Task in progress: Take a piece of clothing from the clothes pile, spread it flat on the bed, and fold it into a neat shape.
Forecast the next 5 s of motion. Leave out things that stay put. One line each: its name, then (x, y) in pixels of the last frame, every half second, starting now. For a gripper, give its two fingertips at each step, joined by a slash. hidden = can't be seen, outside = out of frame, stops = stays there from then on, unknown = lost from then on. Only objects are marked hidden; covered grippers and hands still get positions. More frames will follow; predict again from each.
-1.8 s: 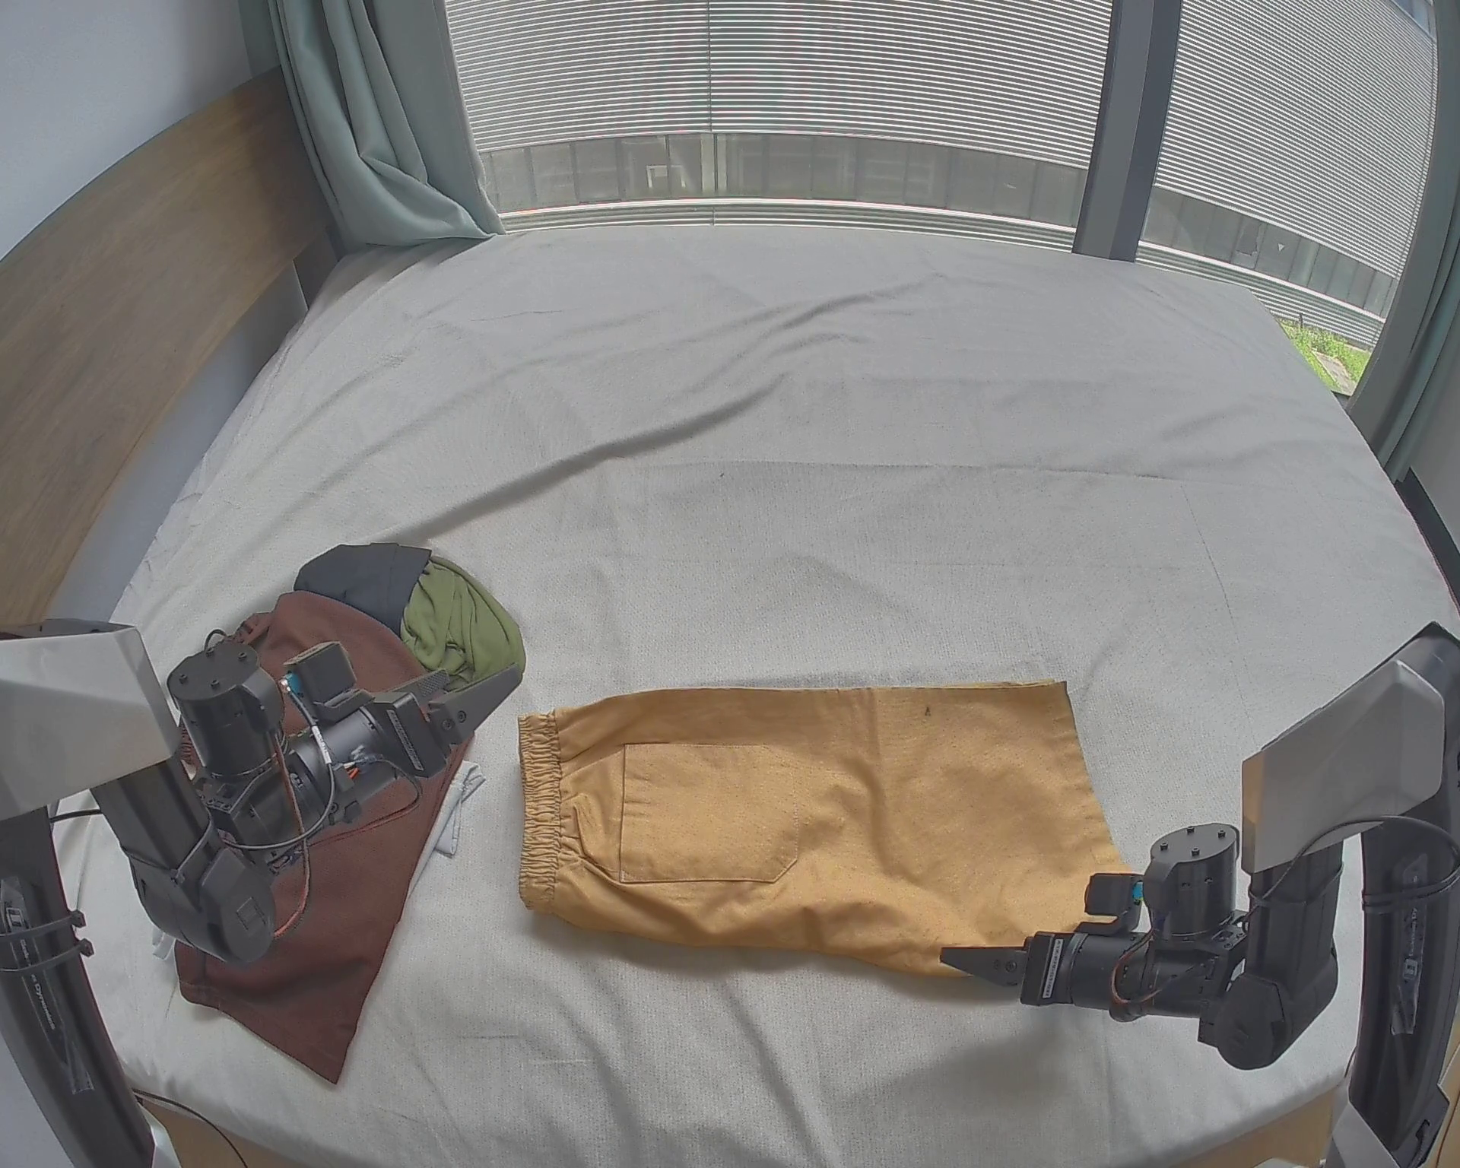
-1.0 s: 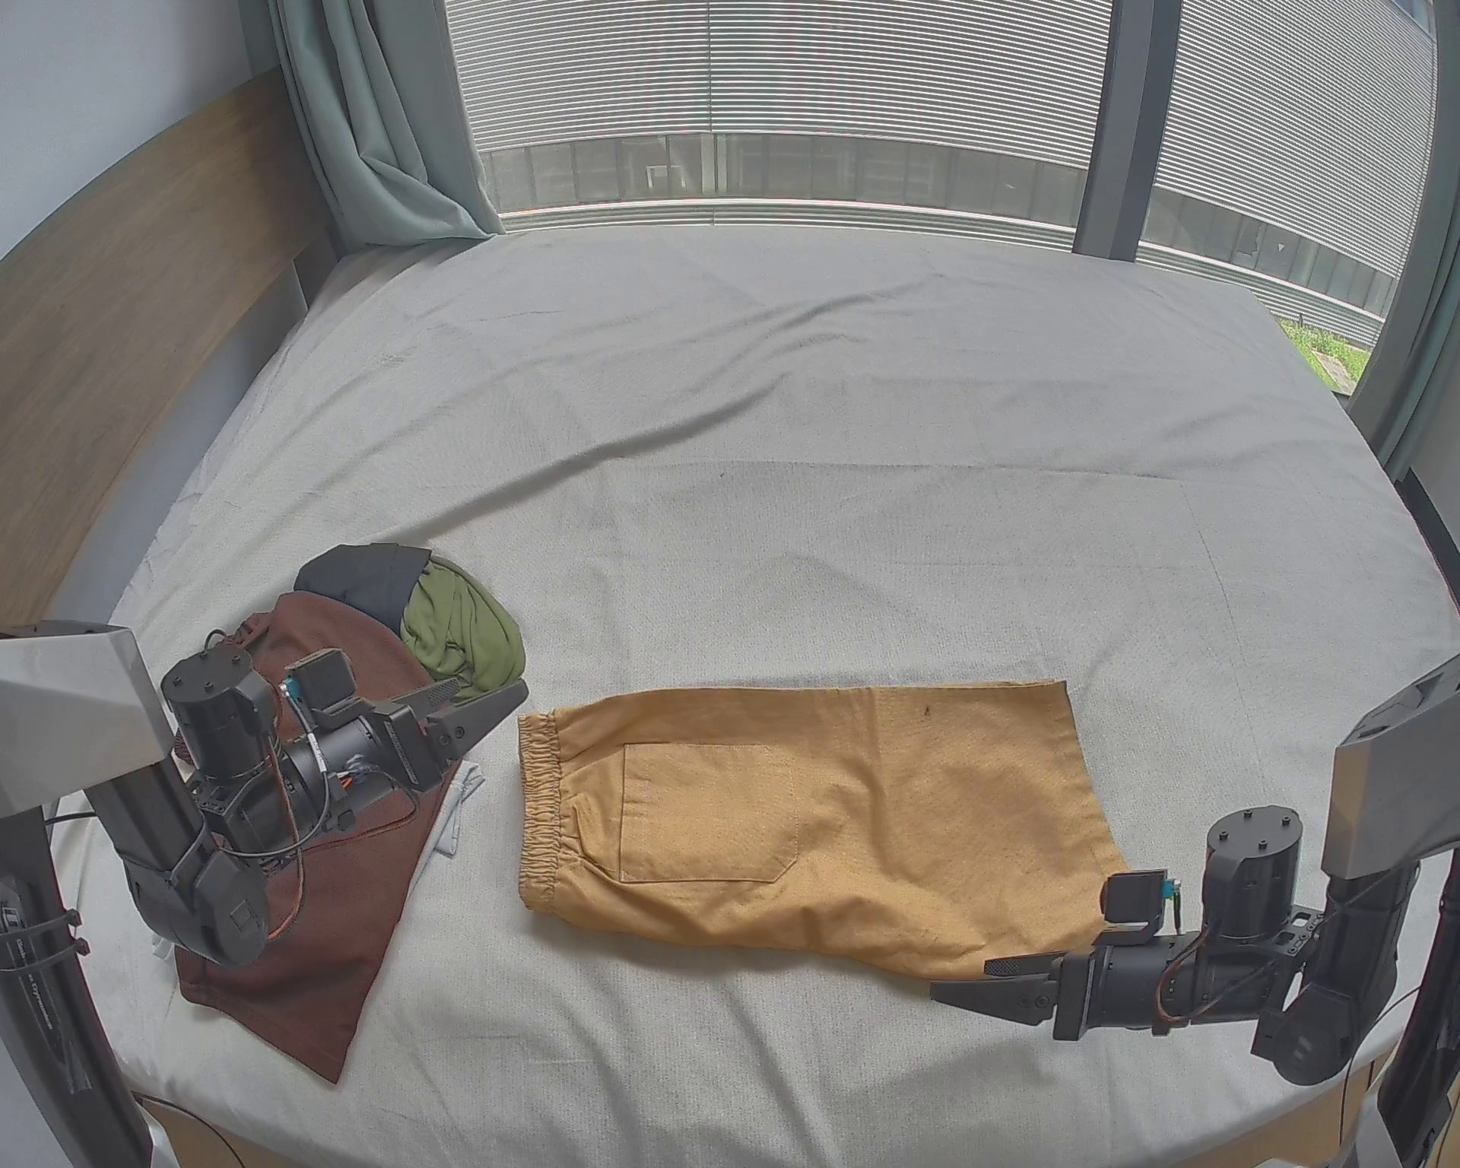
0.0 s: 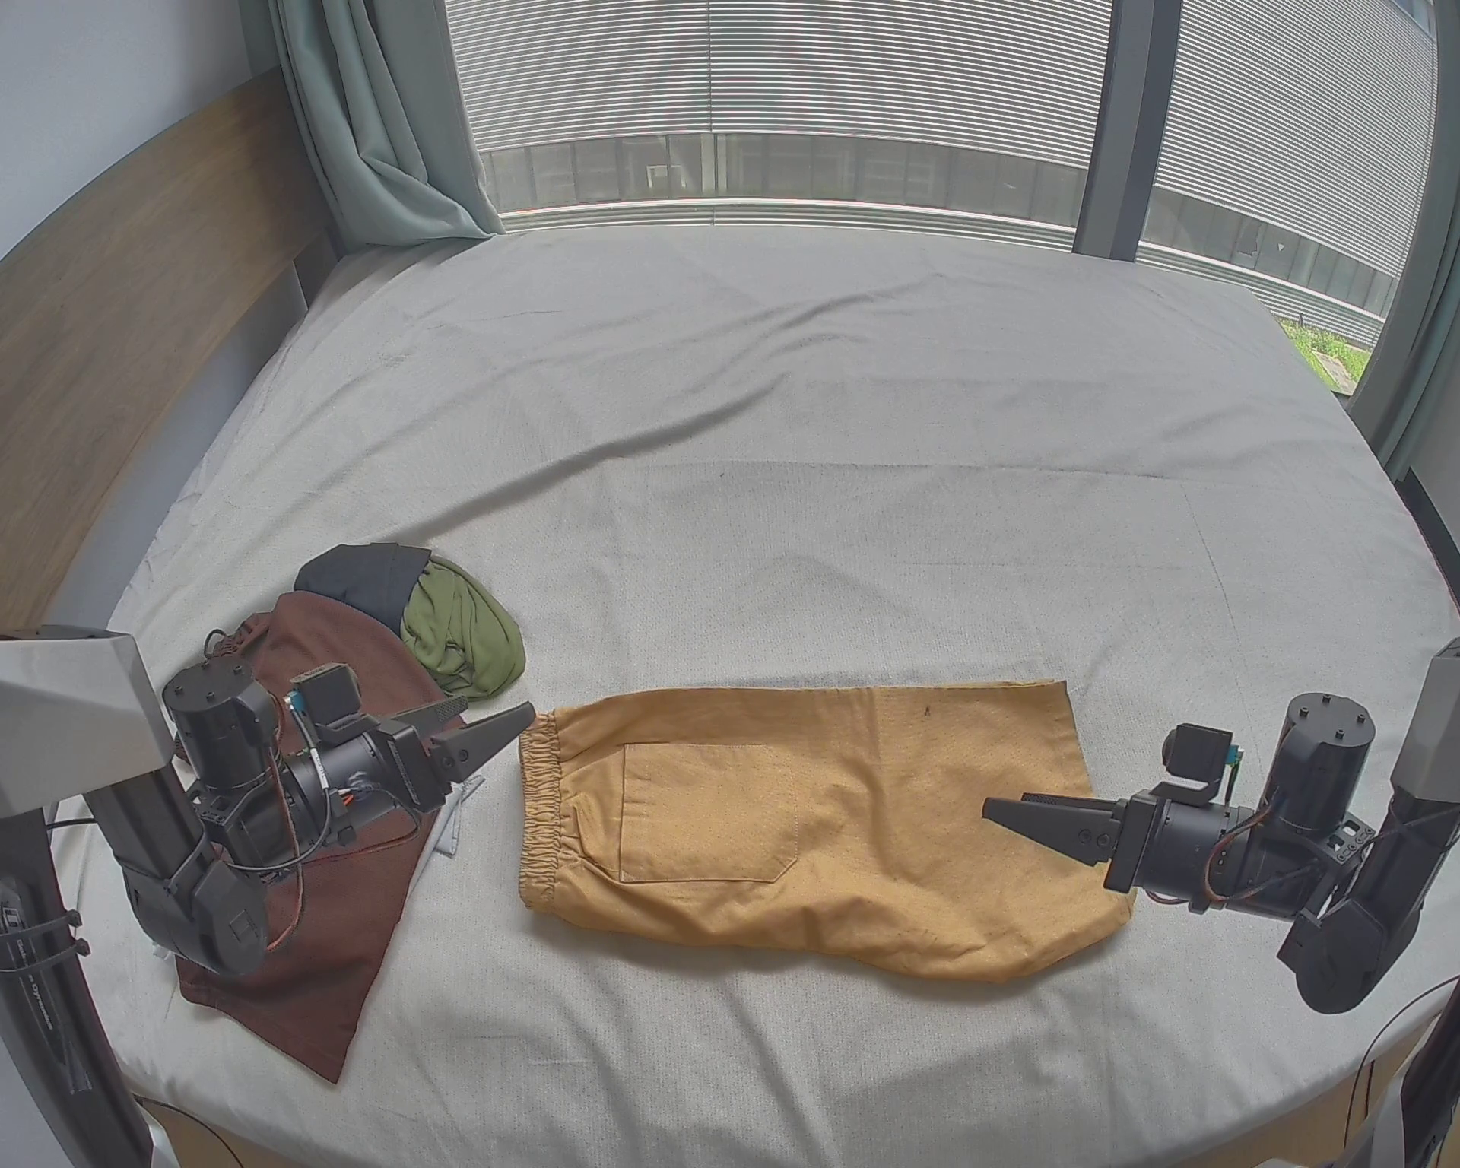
robot's left gripper: (466, 704)/(530, 715) (475, 744)/(538, 753) (489, 799)/(551, 805) (500, 840)/(562, 845) (527, 881)/(587, 880) (549, 863)/(603, 832) (558, 847)/(614, 814) (583, 829)/(590, 824) (576, 808)/(583, 803) (563, 798)/(570, 793) (550, 802)/(557, 798)
robot's right gripper: (988, 804)/(1025, 796) (999, 790)/(1034, 783) (1003, 790)/(1038, 784) (1000, 795)/(1035, 788) (991, 807)/(1029, 799) (988, 815)/(1026, 807) (984, 821)/(1023, 813) (983, 824)/(1022, 816) stops

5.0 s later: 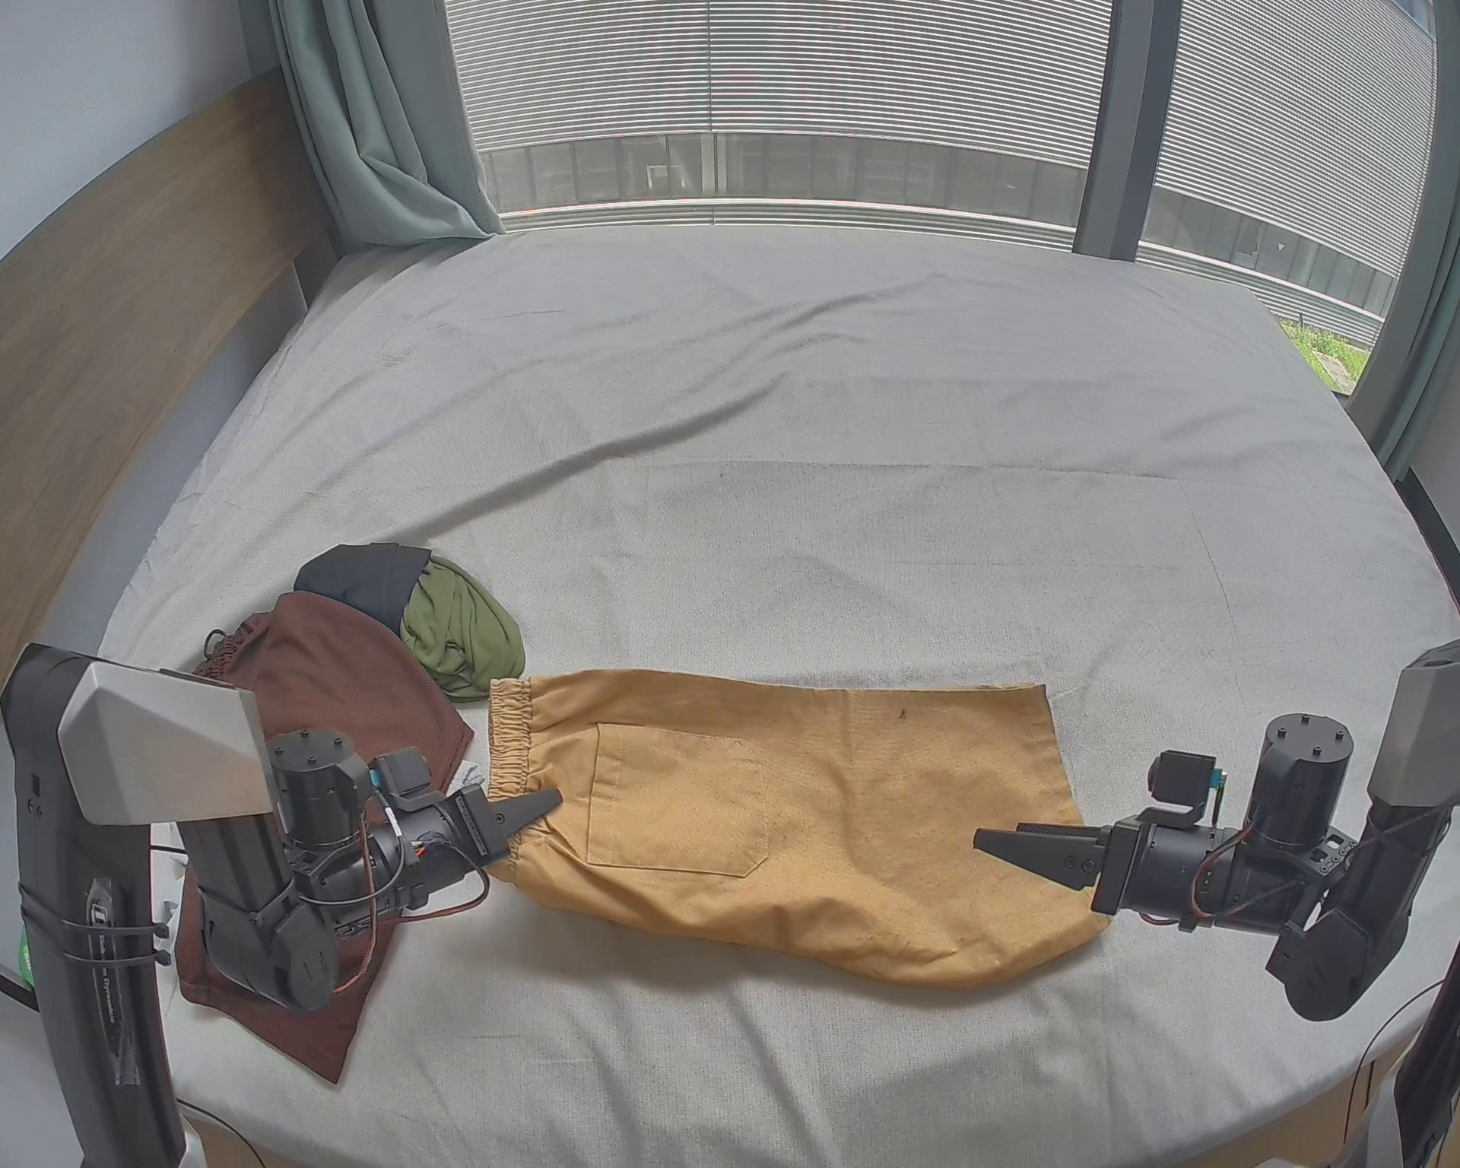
mustard yellow shorts: (803, 819) (769, 819) (741, 819) (732, 817) (746, 812) (759, 806) (777, 803) (796, 808) (815, 813) (837, 819) (860, 826)
robot's left gripper: (550, 802)/(557, 798) (510, 784)/(516, 780) (477, 778)/(483, 775) (474, 767)/(480, 765) (509, 749)/(516, 748) (551, 732)/(558, 731) (594, 727)/(601, 727) (640, 721)/(648, 720) (695, 731)/(704, 729) (778, 742)/(786, 741) (846, 788)/(855, 787)
robot's right gripper: (979, 833)/(1020, 825) (978, 836)/(1019, 828) (977, 836)/(1018, 828) (977, 838)/(1018, 830) (975, 840)/(1016, 831) (977, 835)/(1018, 826) (977, 833)/(1018, 824) (978, 832)/(1018, 822) (980, 826)/(1021, 817) (997, 798)/(1037, 794) (1015, 770)/(1054, 770)

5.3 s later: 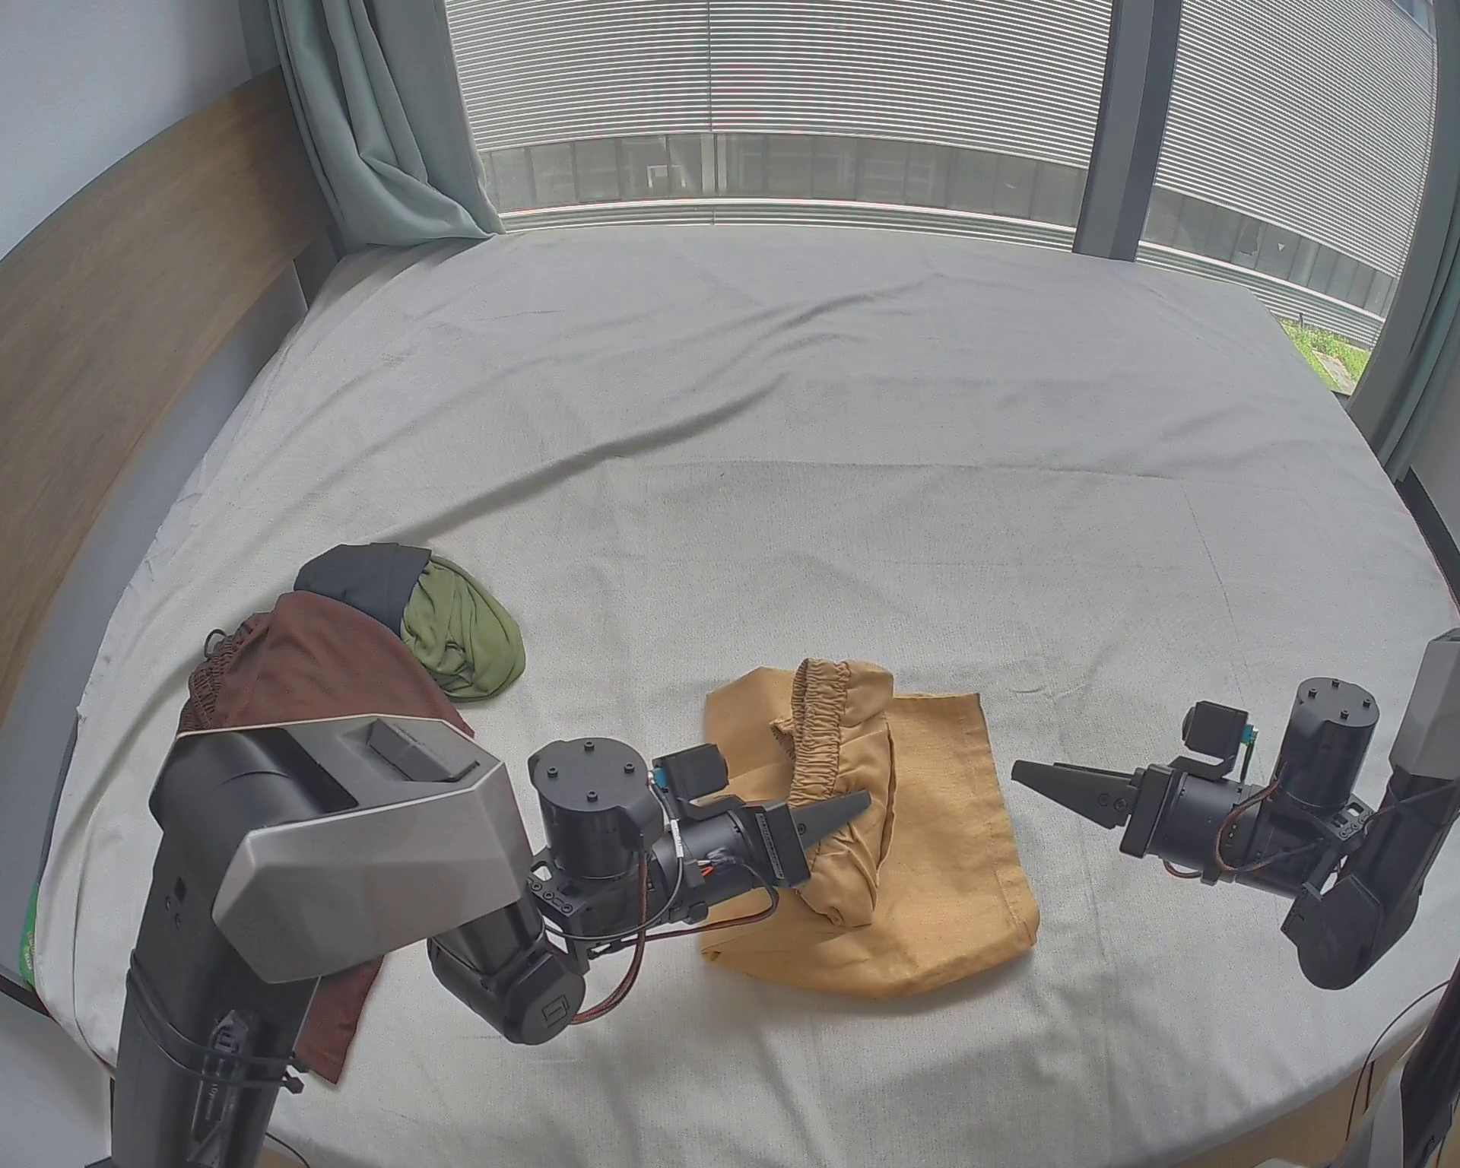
robot's left gripper: (856, 801)/(865, 800) (837, 809)/(904, 803) (814, 790)/(891, 783) (722, 788)/(798, 786) (609, 794)/(668, 796) (543, 788)/(604, 819) (515, 772)/(575, 801) stops
robot's right gripper: (1018, 765)/(1056, 765) (1017, 767)/(1055, 766) (1013, 776)/(1051, 775) (965, 835)/(1008, 828) (939, 873)/(986, 866) (931, 898)/(979, 892) (926, 940)/(978, 925) (936, 925)/(987, 909) (984, 884)/(1036, 863) (984, 903)/(1036, 887) (976, 919)/(1029, 906)

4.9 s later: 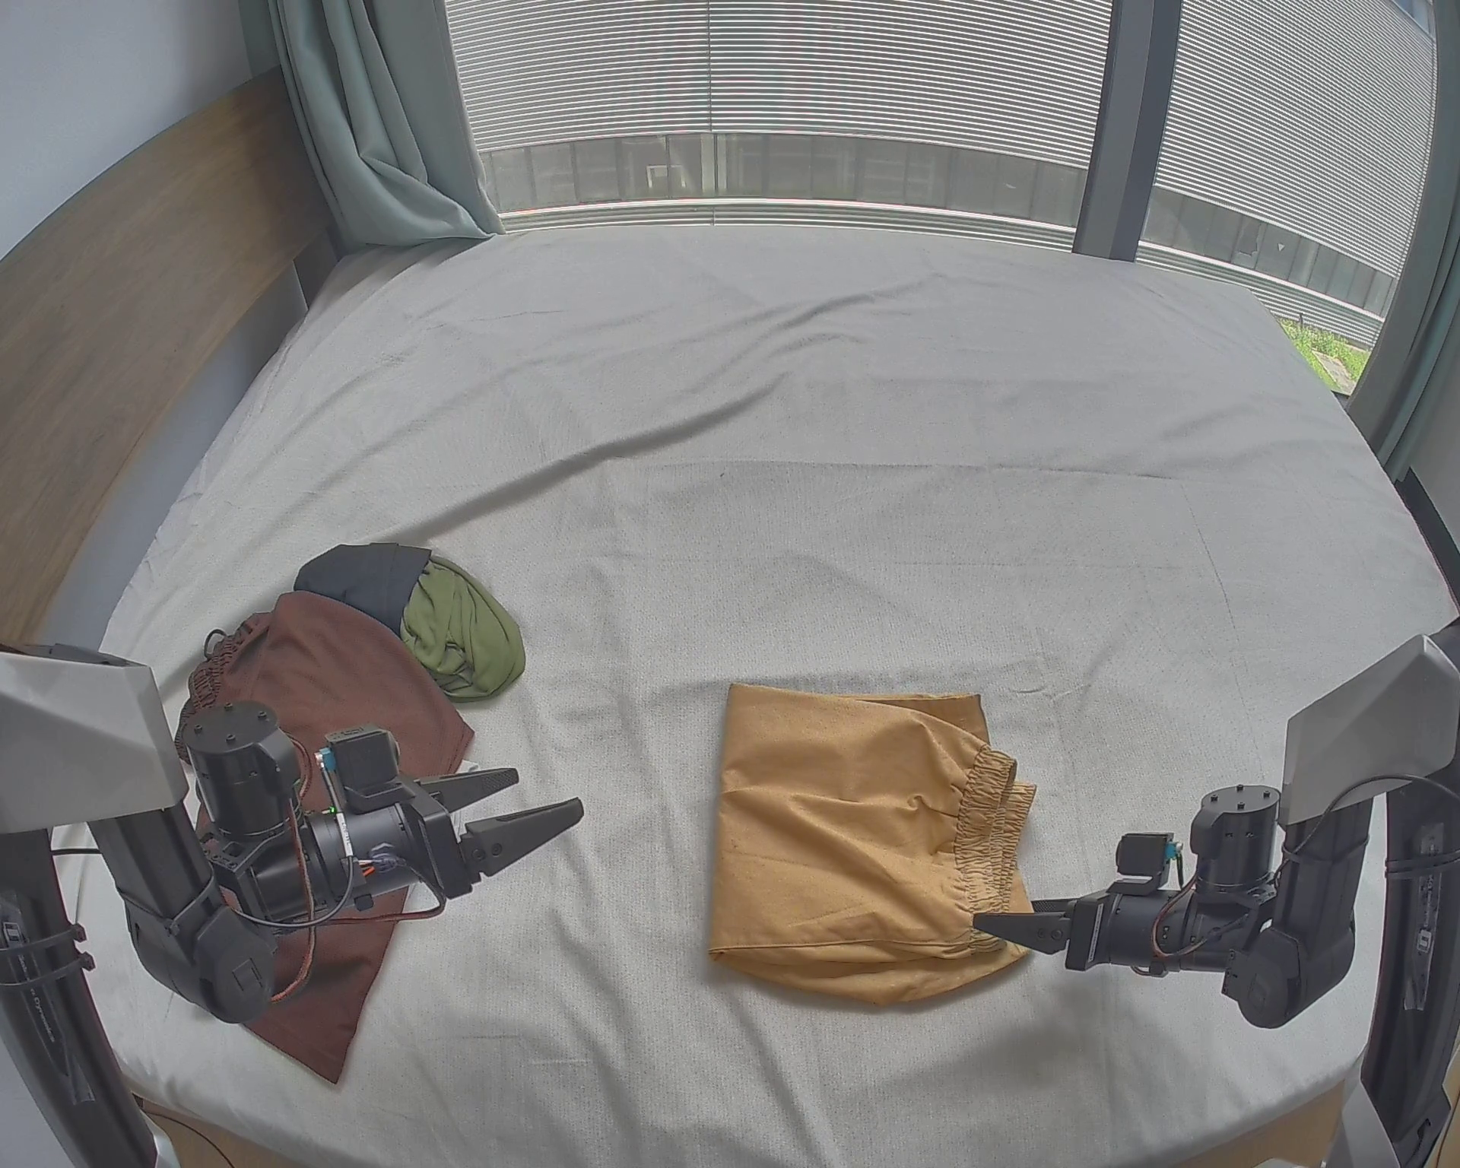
mustard yellow shorts: (865, 842) (865, 842) (864, 841) (862, 840) (862, 840) (860, 838) (860, 837) (858, 835) (858, 831) (851, 825) (842, 820)
robot's left gripper: (516, 777)/(578, 811) (516, 778)/(578, 812) (516, 778)/(578, 812) (516, 777)/(577, 811) (516, 778)/(577, 812) (516, 779)/(578, 813) (516, 779)/(577, 813) (508, 772)/(570, 808) (482, 737)/(550, 812) stops
robot's right gripper: (978, 916)/(1030, 903) (967, 925)/(1020, 913) (925, 928)/(977, 921) (901, 918)/(952, 910) (904, 910)/(955, 903) (910, 899)/(949, 897) (924, 901)/(934, 900) (921, 895)/(931, 894) (922, 879)/(931, 878) (908, 849)/(917, 847) (898, 837)/(906, 833)

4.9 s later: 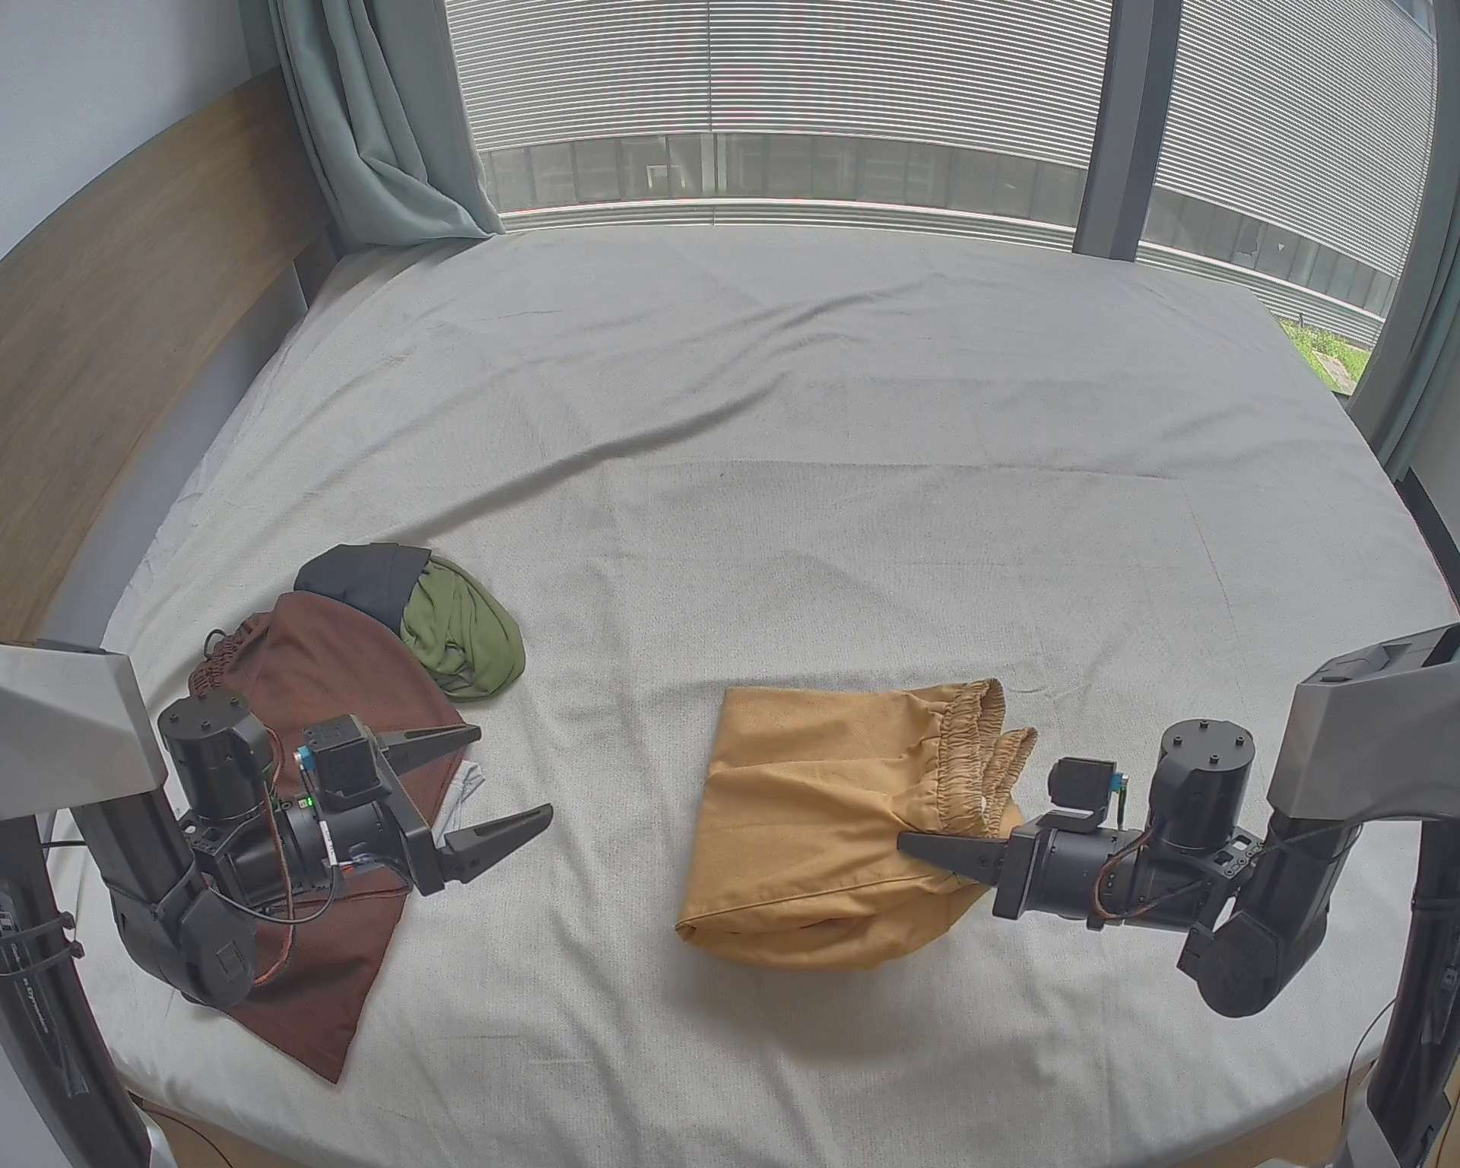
mustard yellow shorts: (844, 819) (835, 823) (829, 793) (821, 745) (815, 701) (810, 649) (806, 595) (804, 563) (801, 537) (799, 512) (796, 579)
robot's right gripper: (901, 836)/(910, 833) (895, 828)/(903, 823) (896, 782)/(903, 777) (886, 728)/(892, 724) (884, 674)/(889, 672) (884, 608)/(888, 608) (872, 548)/(876, 548) (861, 515)/(866, 517) (850, 512)/(855, 514) (848, 467)/(853, 470) (846, 542)/(852, 545)

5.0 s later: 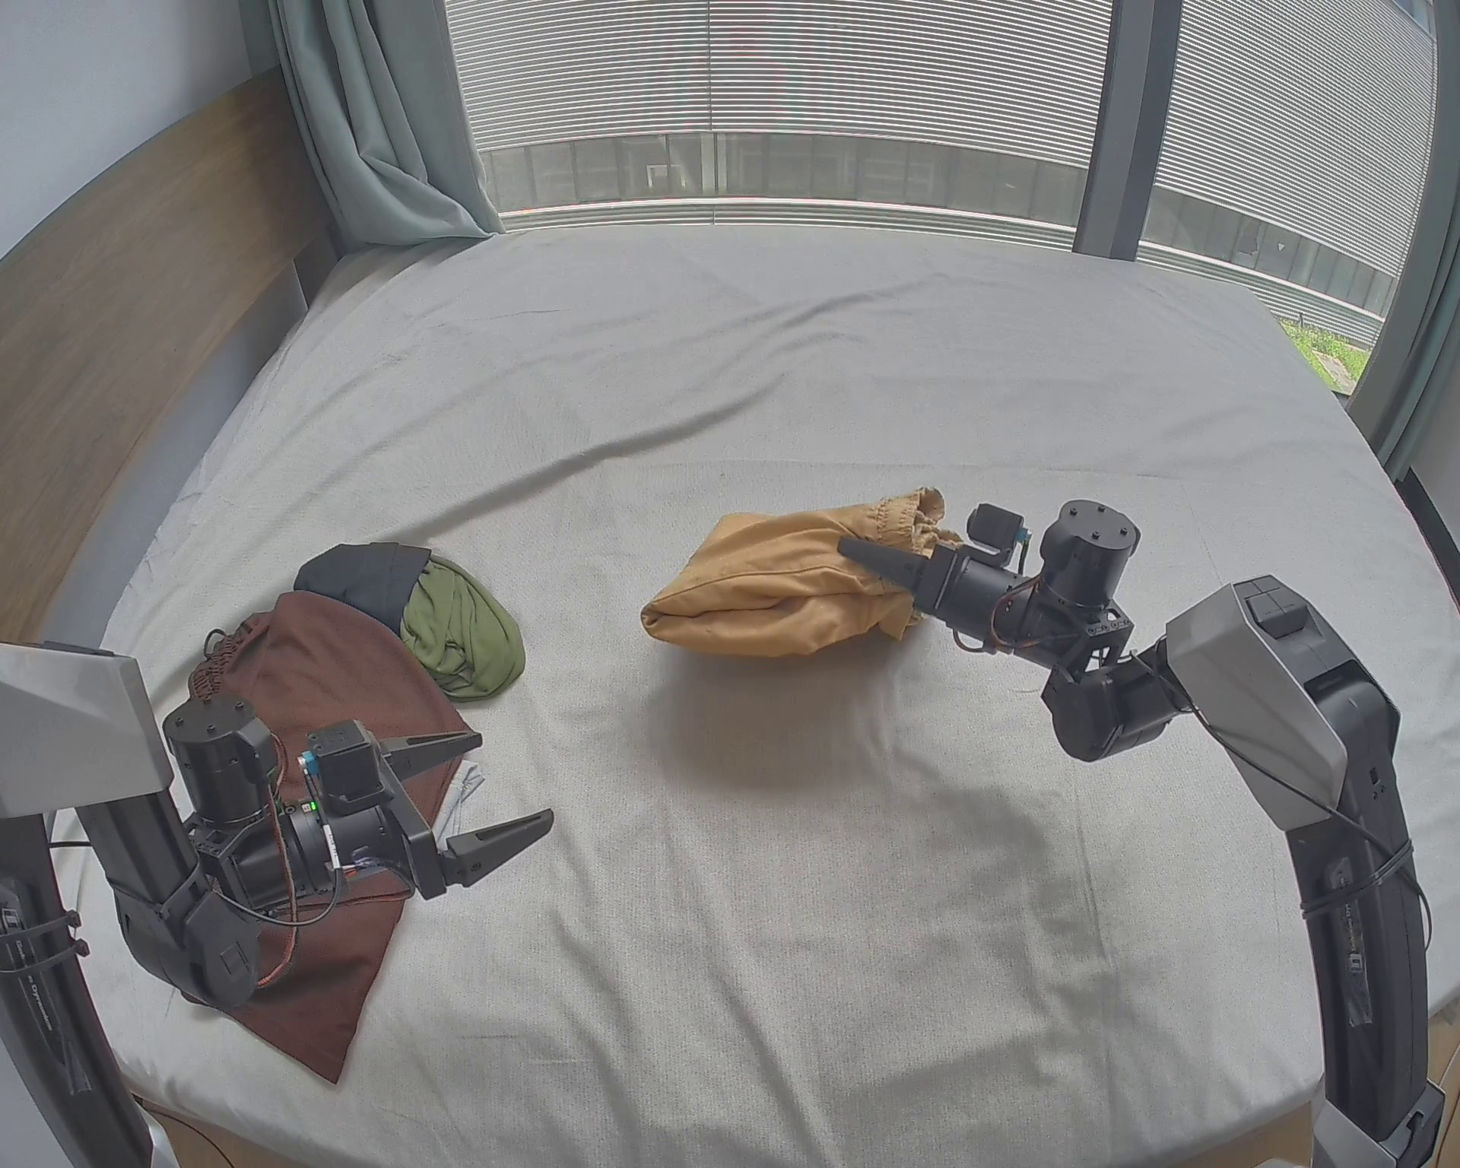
mustard yellow shorts: (796, 579) (801, 630) (803, 638) (805, 646) stops
robot's left gripper: (482, 743)/(549, 818) (485, 748)/(552, 823) (489, 754)/(556, 830) (487, 751)/(554, 826) (483, 743)/(550, 818) (481, 741)/(549, 816) (482, 742)/(549, 818) (483, 746)/(550, 821) (500, 744)/(565, 830) (511, 752)/(577, 854) (480, 791)/(547, 919)
robot's right gripper: (846, 542)/(852, 545) (858, 642)/(864, 644) (858, 664)/(866, 666) (855, 691)/(886, 702) (843, 792)/(878, 791) (796, 686)/(824, 691) (837, 600)/(862, 618) (849, 656)/(877, 670) (874, 651)/(906, 656) (949, 705)/(990, 665) (1052, 807)/(1099, 719)

